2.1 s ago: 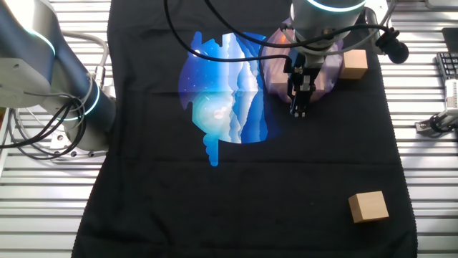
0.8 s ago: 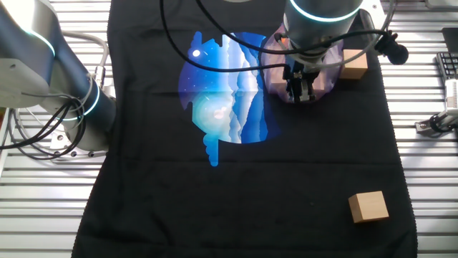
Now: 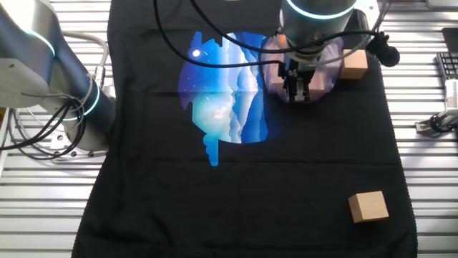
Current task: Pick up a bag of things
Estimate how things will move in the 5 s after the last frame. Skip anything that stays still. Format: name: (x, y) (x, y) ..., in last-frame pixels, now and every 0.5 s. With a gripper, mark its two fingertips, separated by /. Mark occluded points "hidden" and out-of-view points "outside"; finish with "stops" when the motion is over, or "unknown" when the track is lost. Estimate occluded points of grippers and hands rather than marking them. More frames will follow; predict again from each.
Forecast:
gripper: (293, 96)/(293, 96) (318, 96)/(318, 96) (339, 70)/(339, 70) (331, 60)/(331, 60) (333, 55)/(335, 60) (340, 37)/(345, 55) (340, 15)/(351, 50) (341, 7)/(351, 42) (341, 4)/(349, 33) outside/(346, 30) outside/(347, 29)

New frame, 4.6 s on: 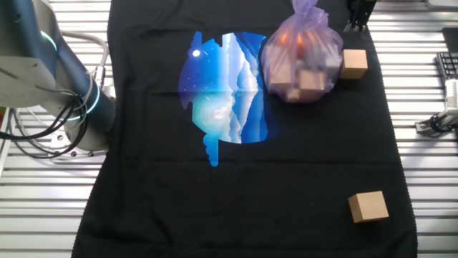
gripper: outside/(346, 30) outside/(347, 29) outside/(346, 29) outside/(348, 29) outside/(346, 27) outside/(351, 26) (335, 1)/(351, 24) outside/(346, 21) outside/(335, 19) outside/(327, 21) outside/(320, 24)

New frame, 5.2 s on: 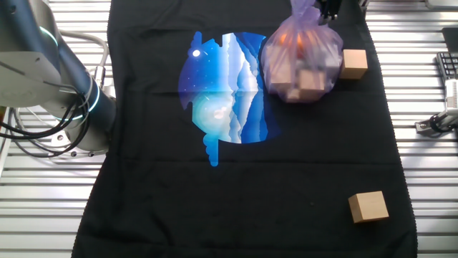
gripper: outside/(320, 24) (305, 1)/(315, 26) (304, 1)/(314, 26) (302, 2)/(311, 28) (300, 3)/(308, 29) stops

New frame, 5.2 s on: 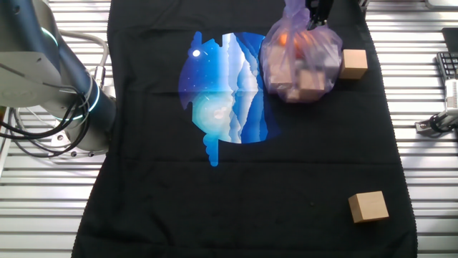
gripper: (296, 5)/(309, 29) (295, 9)/(307, 32) (290, 14)/(302, 38) (290, 16)/(301, 39) (292, 19)/(300, 37) (293, 23)/(298, 35) (296, 29)/(296, 29) (296, 29)/(296, 29) (301, 23)/(301, 23) (302, 19)/(302, 19) (304, 17)/(304, 17)

